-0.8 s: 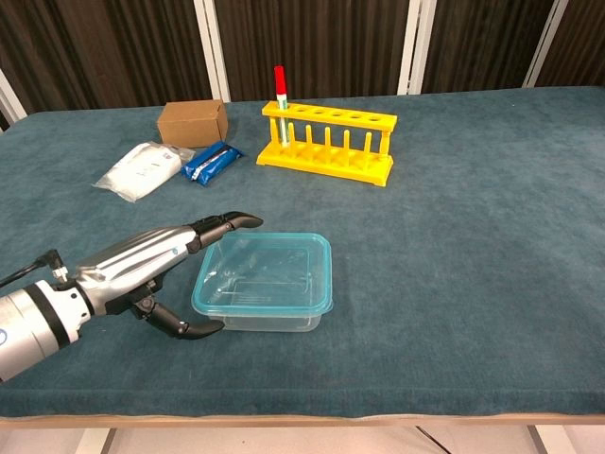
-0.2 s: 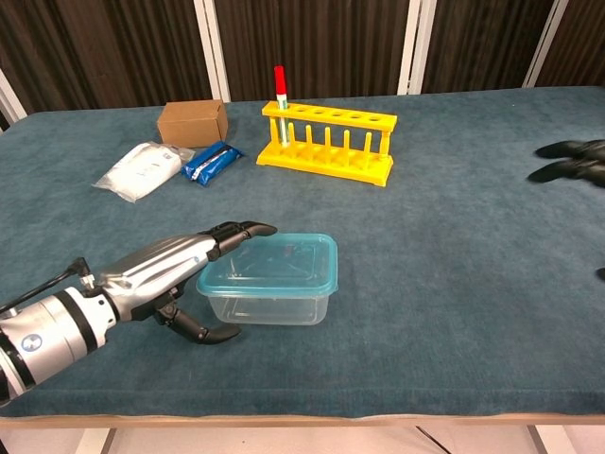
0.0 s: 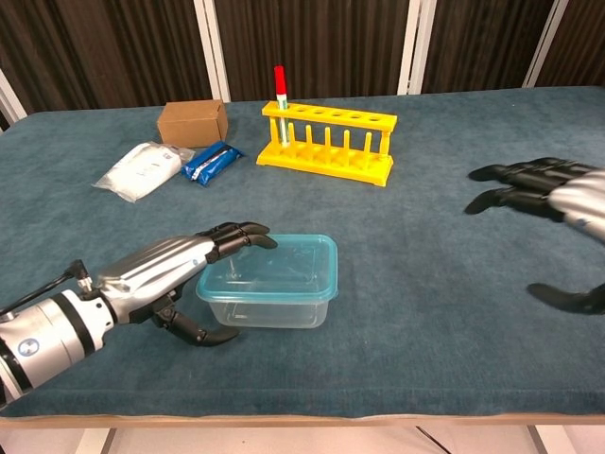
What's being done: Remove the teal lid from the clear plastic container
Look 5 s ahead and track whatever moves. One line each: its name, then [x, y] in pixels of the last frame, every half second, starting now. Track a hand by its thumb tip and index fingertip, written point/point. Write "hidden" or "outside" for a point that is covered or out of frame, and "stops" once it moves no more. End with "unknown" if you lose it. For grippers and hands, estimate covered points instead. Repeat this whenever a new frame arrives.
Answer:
teal plastic lid: [269, 267] [267, 272] [265, 275] [262, 275] [261, 275] [260, 274] [260, 273] [259, 273] [254, 270] [251, 265] [252, 265]
clear plastic container: [269, 284] [267, 287] [265, 289] [262, 289] [261, 289] [260, 288] [260, 287] [259, 287] [254, 286] stops
left robot hand: [238, 332]/[277, 245] [235, 334]/[274, 250] [232, 336]/[271, 253] [231, 336]/[269, 253] [229, 336]/[268, 253] [229, 336]/[266, 253] [228, 336]/[265, 253] [227, 337]/[264, 254] [223, 336]/[261, 254] stops
right robot hand: [527, 288]/[465, 212] [409, 303]/[375, 258] [325, 319]/[310, 292] [305, 325]/[295, 302] [303, 321]/[298, 303] [305, 315]/[303, 296] [309, 308]/[308, 288] [310, 303]/[308, 283] [301, 295]/[299, 275] [295, 282]/[294, 261] [289, 275]/[286, 260]

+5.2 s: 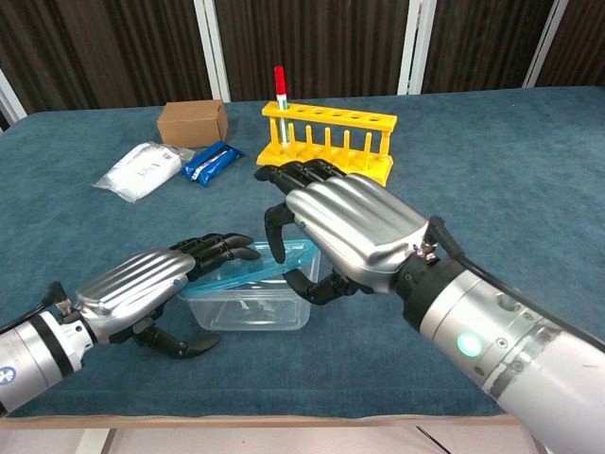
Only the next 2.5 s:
teal plastic lid: [252, 265] [251, 268] [265, 244] [308, 196] [402, 162] [464, 180]
clear plastic container: [251, 287] [249, 290] [265, 293] [262, 308] stops
left robot hand: [220, 338]/[260, 256] [220, 335]/[255, 246] [204, 302]/[236, 207] [161, 277]/[190, 187] [118, 267]/[144, 179] [100, 276]/[130, 187]
right robot hand: [285, 273]/[281, 262] [265, 286]/[264, 277] [266, 259]/[268, 248] [320, 190]/[321, 177] [417, 151]/[418, 138] [472, 169]/[474, 160]

